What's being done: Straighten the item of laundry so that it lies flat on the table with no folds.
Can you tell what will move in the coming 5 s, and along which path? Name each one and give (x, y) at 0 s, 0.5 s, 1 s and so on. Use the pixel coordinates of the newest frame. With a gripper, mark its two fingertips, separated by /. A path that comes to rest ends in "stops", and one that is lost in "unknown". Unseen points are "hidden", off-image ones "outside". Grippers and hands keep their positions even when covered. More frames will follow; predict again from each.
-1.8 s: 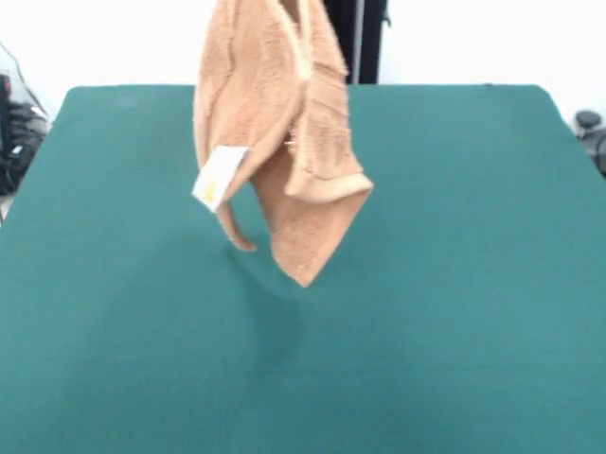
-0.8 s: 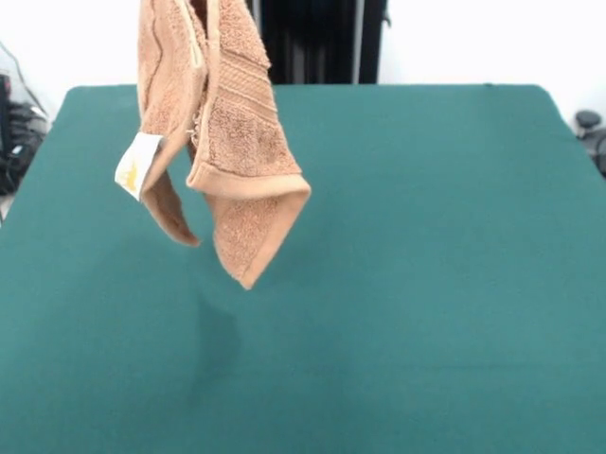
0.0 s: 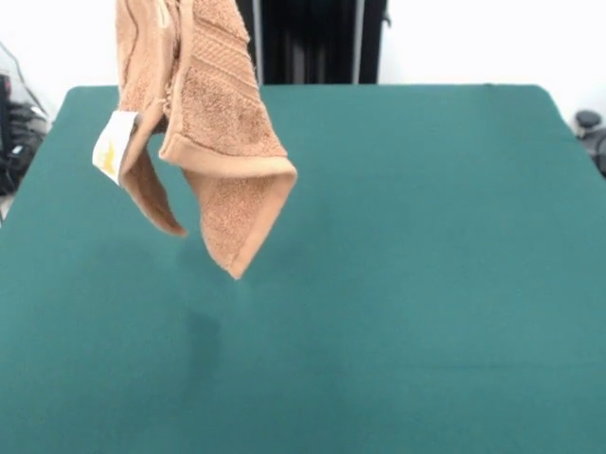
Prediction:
orange towel: (195, 98) (192, 105) (189, 113) (180, 131) (189, 153) (205, 156) (217, 153) (211, 167) (207, 169) (197, 176) (210, 180)
gripper: outside outside outside outside (152, 12)/(152, 12) (169, 29)/(169, 29) (193, 52)/(193, 52) (220, 74)/(220, 74) (225, 78)/(225, 78) (226, 88)/(226, 88) (254, 92)/(254, 92)

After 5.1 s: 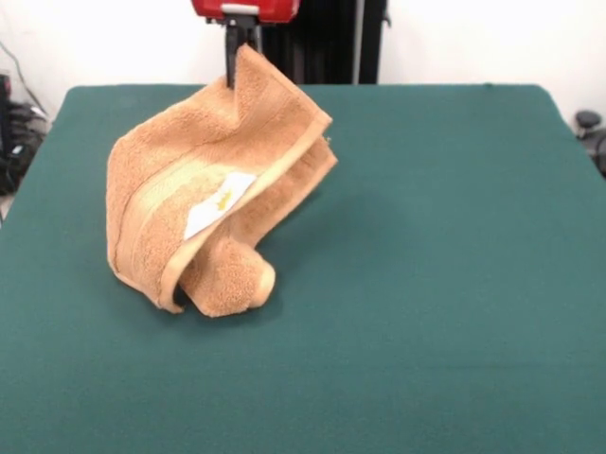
orange towel: (212, 181) (248, 180) (292, 169) (319, 168) (335, 169) (340, 172) (360, 177) (372, 181) (375, 182) (372, 183) (368, 185)
gripper: (255, 92)/(255, 92) (291, 89)/(291, 89) (338, 77)/(338, 77) (388, 76)/(388, 76) (398, 94)/(398, 94) (402, 95)/(402, 95) (434, 111)/(434, 111) (452, 126)/(452, 126) (454, 132)/(454, 132) (451, 135)/(451, 135) (442, 146)/(442, 146)

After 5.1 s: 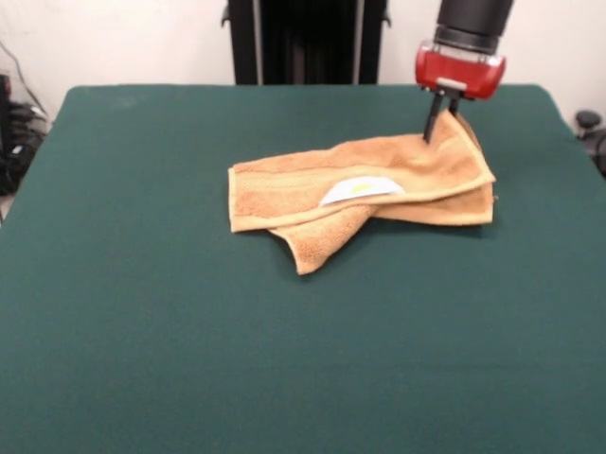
orange towel: (366, 186) (380, 184) (382, 181) (385, 178) (386, 178) (386, 180) (386, 184) (385, 185) stops
gripper: (447, 147)/(447, 147) (465, 139)/(465, 139) (460, 128)/(460, 128) (469, 118)/(469, 118) (466, 119)/(466, 119) (468, 116)/(468, 116) (486, 119)/(450, 111) (484, 118)/(449, 110) (481, 113)/(445, 105) (489, 58)/(448, 50) outside

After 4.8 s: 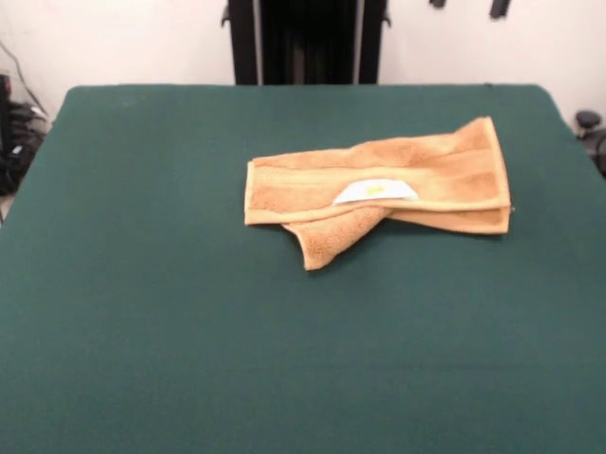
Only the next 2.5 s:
gripper: (504, 12)/(458, 5) outside outside outside outside outside

